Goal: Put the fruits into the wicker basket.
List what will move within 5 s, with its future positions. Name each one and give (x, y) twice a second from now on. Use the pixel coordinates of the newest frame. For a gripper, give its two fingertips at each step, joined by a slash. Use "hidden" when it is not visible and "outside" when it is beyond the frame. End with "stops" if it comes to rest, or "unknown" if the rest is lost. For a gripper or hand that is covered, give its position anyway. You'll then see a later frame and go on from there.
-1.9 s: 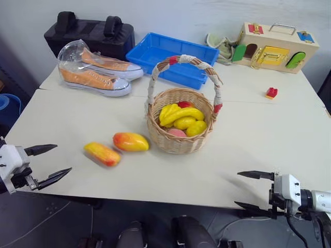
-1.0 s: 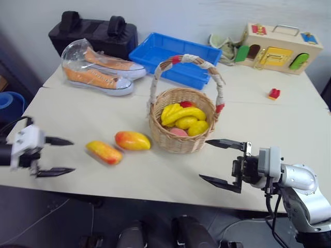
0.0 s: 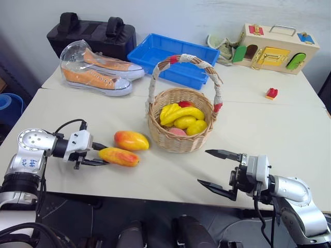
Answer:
long red-yellow mango: (119, 157) (149, 119) (179, 107) (173, 120) (177, 121) (177, 121) (177, 121) (177, 121) (177, 121) (177, 121) (174, 118)
plump yellow-orange mango: (131, 142) (131, 142) (131, 142) (131, 142) (131, 142) (131, 142) (140, 119) (184, 110) (198, 109) stops
left gripper: (110, 149)/(110, 163) (132, 115)/(141, 133) (155, 108)/(163, 122) (107, 120)/(115, 140) (81, 133)/(86, 154) (127, 133)/(125, 151) (140, 108)/(143, 131) (177, 97)/(189, 117) (156, 104)/(162, 129) (125, 115)/(131, 140) (116, 118)/(123, 142)
right gripper: (205, 151)/(197, 179) (234, 147)/(220, 171) (252, 129)/(230, 149) (244, 134)/(224, 155) (228, 150)/(216, 176) (222, 145)/(209, 170) (230, 137)/(214, 158) (235, 132)/(216, 151) (252, 131)/(228, 145) (239, 106)/(212, 115) (224, 96)/(208, 97)

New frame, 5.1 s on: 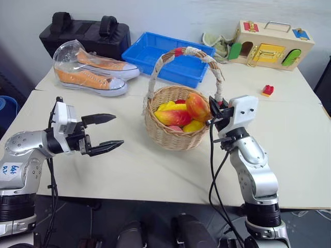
long red-yellow mango: (173, 117) (205, 110) (272, 120) (274, 119) (266, 122) (264, 123) (265, 128) (261, 126) (243, 114) (248, 101) (252, 96)
plump yellow-orange mango: (198, 107) (233, 104) (290, 135) (289, 135) (260, 132) (250, 130) (247, 130) (243, 129) (236, 124) (242, 110) (244, 101)
wicker basket with handle: (181, 109) (217, 103) (282, 123) (283, 123) (269, 131) (265, 132) (264, 135) (259, 134) (248, 122) (254, 109) (256, 104)
left gripper: (116, 117)/(124, 141) (127, 110)/(134, 134) (139, 108)/(145, 132) (135, 111)/(141, 134) (115, 124)/(121, 146) (112, 129)/(118, 151) (115, 127)/(121, 150) (117, 127)/(123, 149) (119, 127)/(126, 149) stops
right gripper: (221, 98)/(210, 96) (258, 98)/(250, 96) (307, 129)/(300, 130) (312, 111)/(308, 114) (303, 95)/(272, 114) (289, 101)/(254, 117) (265, 120)/(241, 132) (251, 127)/(237, 134) (250, 125)/(242, 134) (252, 117)/(250, 128) (265, 118)/(262, 139)

